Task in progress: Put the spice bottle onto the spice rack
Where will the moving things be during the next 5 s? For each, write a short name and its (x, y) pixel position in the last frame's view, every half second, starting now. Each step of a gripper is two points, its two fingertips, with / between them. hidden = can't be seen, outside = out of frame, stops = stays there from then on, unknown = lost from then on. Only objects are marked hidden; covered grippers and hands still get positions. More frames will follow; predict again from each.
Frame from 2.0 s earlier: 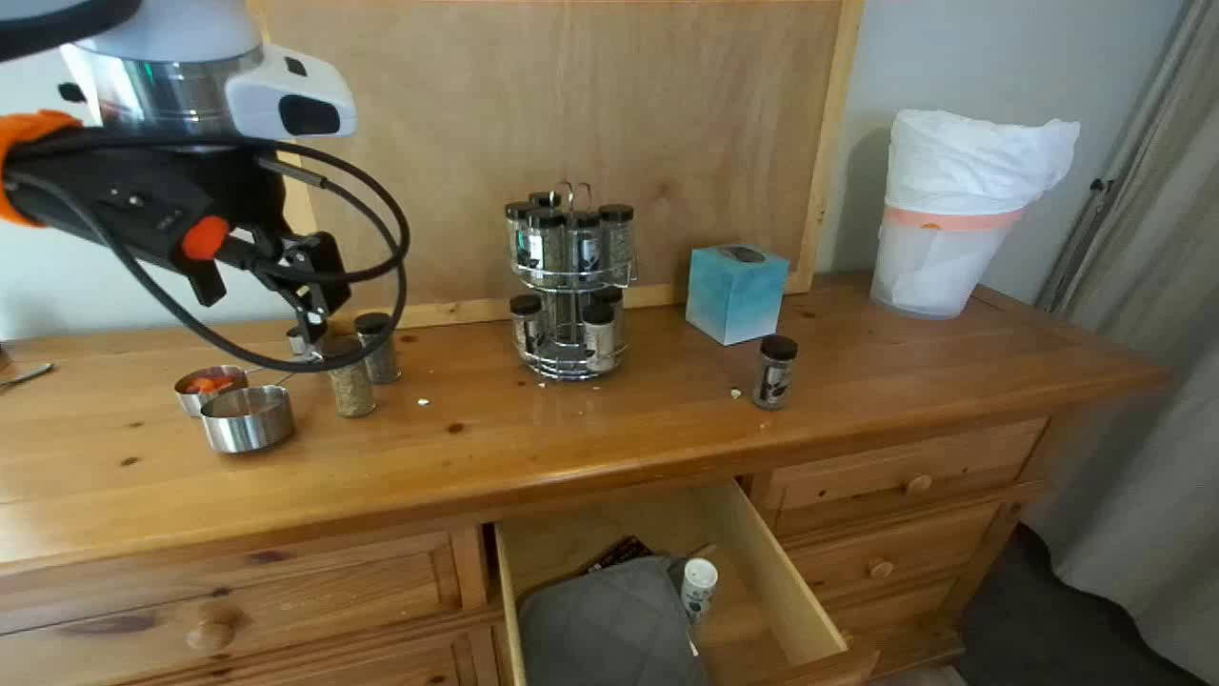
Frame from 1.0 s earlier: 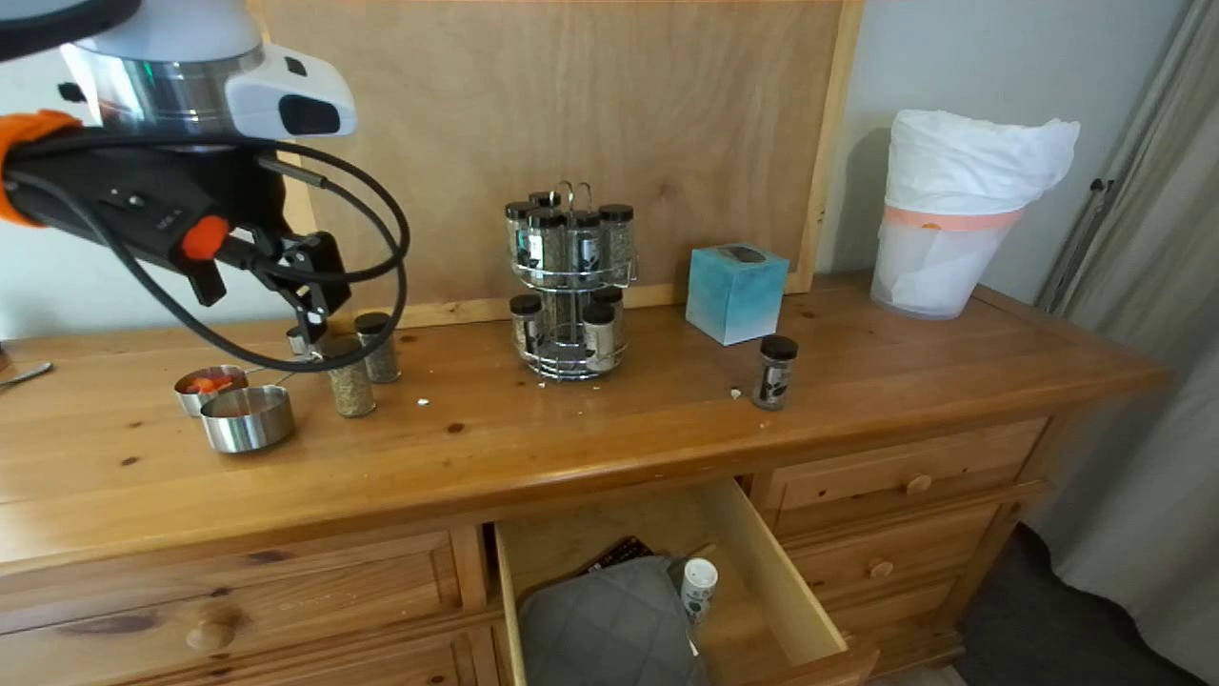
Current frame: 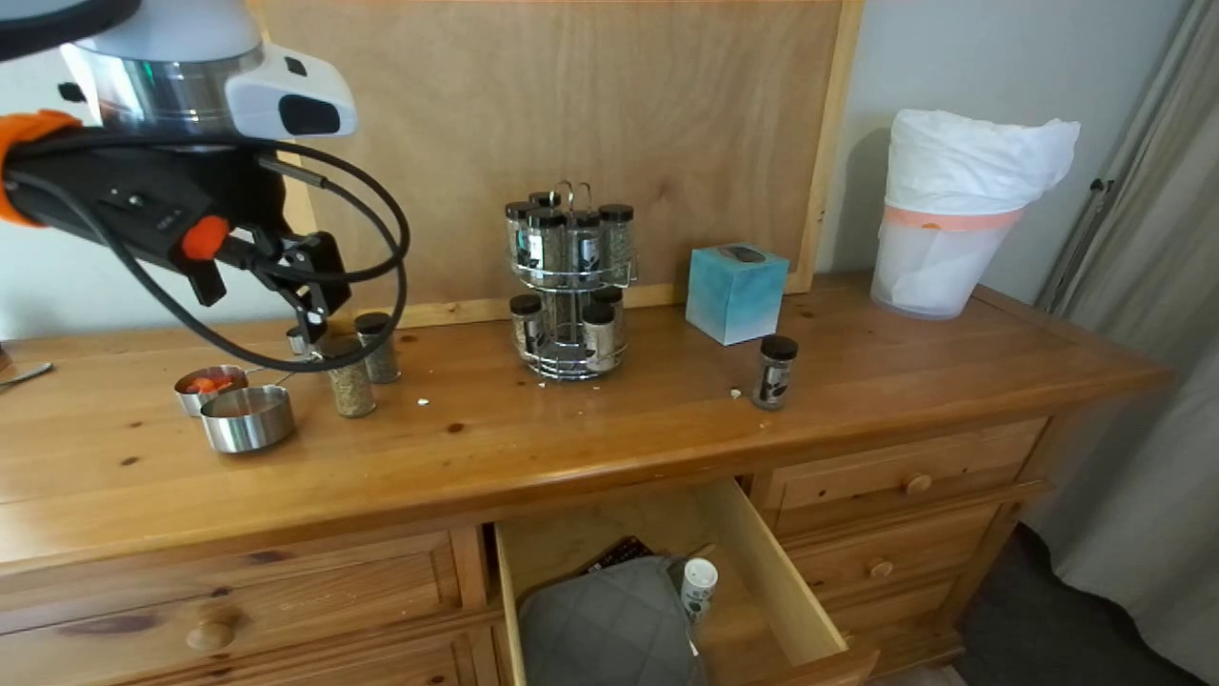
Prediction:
gripper: (318, 335)/(224, 303) (317, 335)/(223, 303) (314, 334)/(233, 300) (325, 365)/(262, 334) (345, 379)/(298, 348) (348, 378)/(303, 348) (365, 380)/(322, 356) (366, 380)/(327, 358) (358, 385)/(318, 364) stops

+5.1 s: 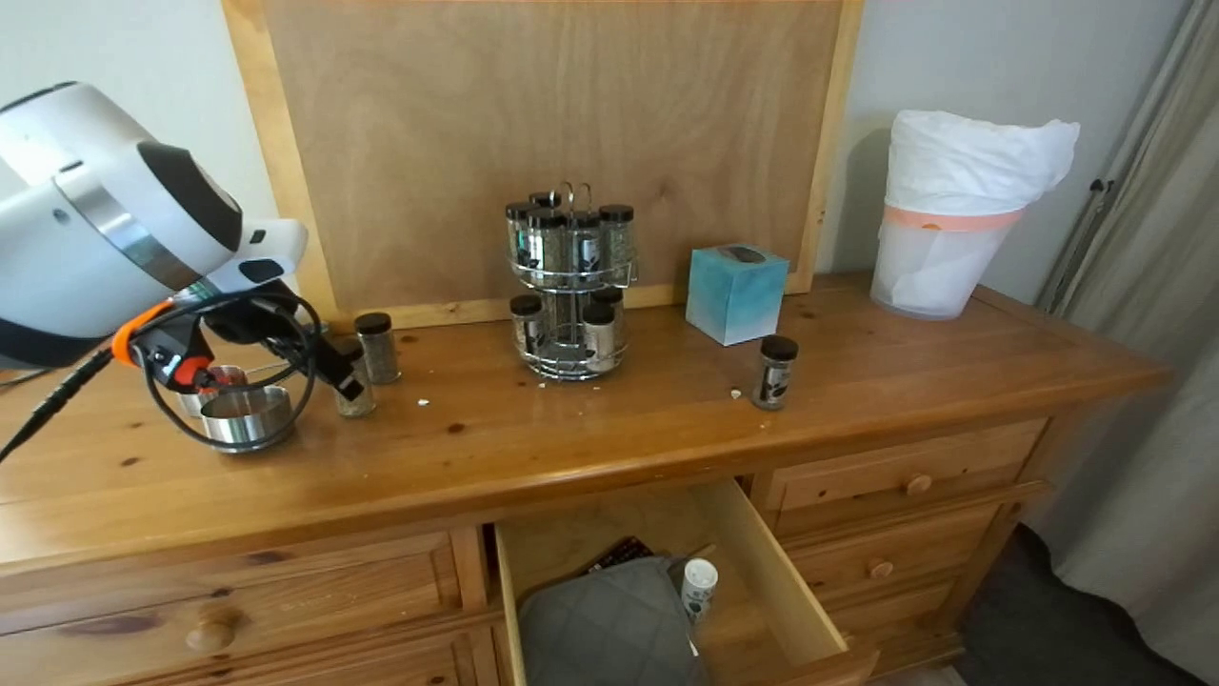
black-capped spice bottle of yellowish herbs: (349, 377) (349, 377) (351, 377) (376, 359) (442, 311) (455, 311) (468, 311) (482, 311) (501, 311) (520, 311) (535, 322)
gripper: (354, 392)/(315, 371) (363, 384)/(326, 364) (363, 384)/(343, 372) (382, 371)/(363, 360) (453, 316)/(433, 306) (487, 318)/(466, 307) (485, 316)/(464, 305) (491, 315)/(470, 305) (517, 318)/(495, 307) (535, 310)/(513, 299) (552, 327)/(530, 316)

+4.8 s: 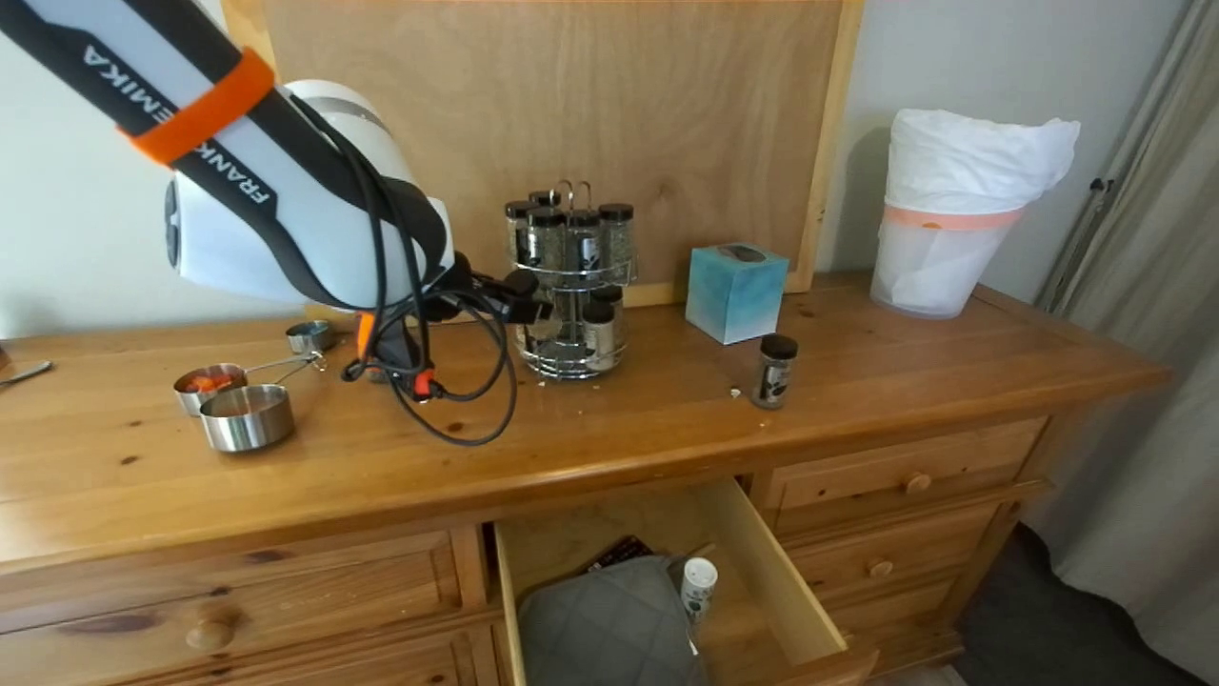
black-capped spice bottle of yellowish herbs: (531, 311) (540, 333) (542, 331) (541, 336) (548, 342) (557, 346) (559, 345) (553, 345) stops
gripper: (545, 311)/(523, 300) (558, 334)/(536, 322) (555, 328)/(533, 316) (558, 340)/(537, 327) (564, 345)/(542, 331) (570, 351)/(549, 337) (569, 375)/(533, 352) (566, 378)/(523, 354) (543, 361)/(498, 339) (496, 415)/(450, 391) (458, 391)/(409, 364)

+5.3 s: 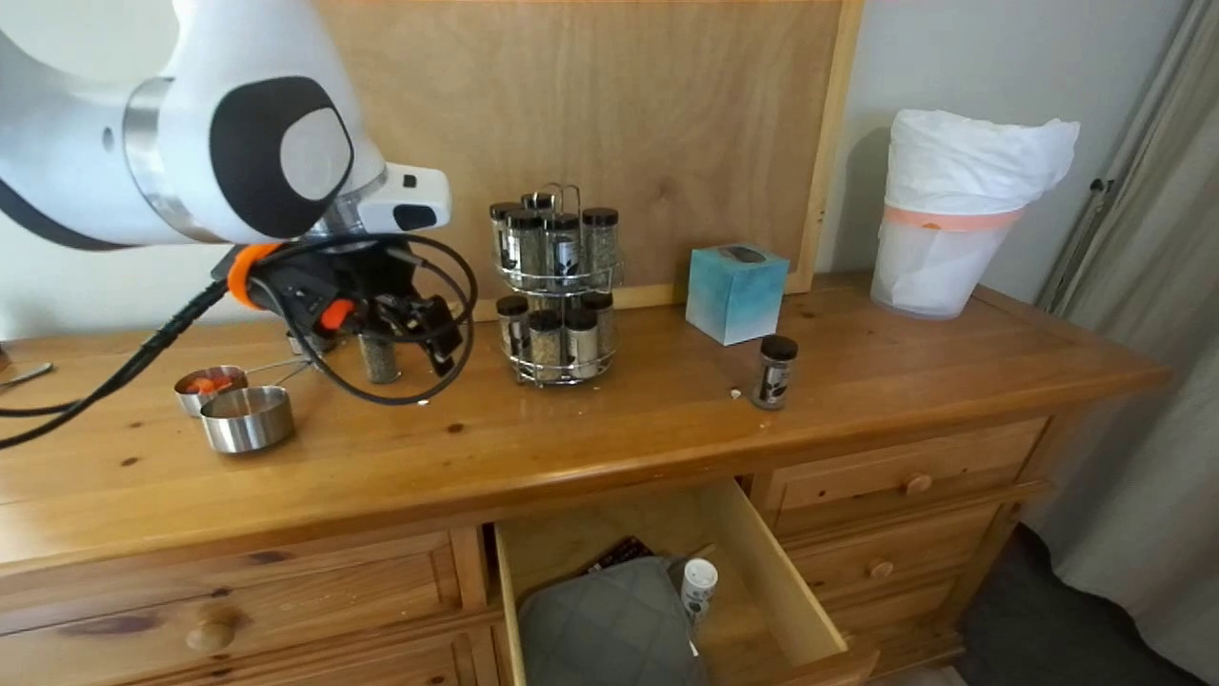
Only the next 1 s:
gripper: (446, 370)/(392, 345) (447, 305)/(377, 282) (432, 254)/(344, 234)

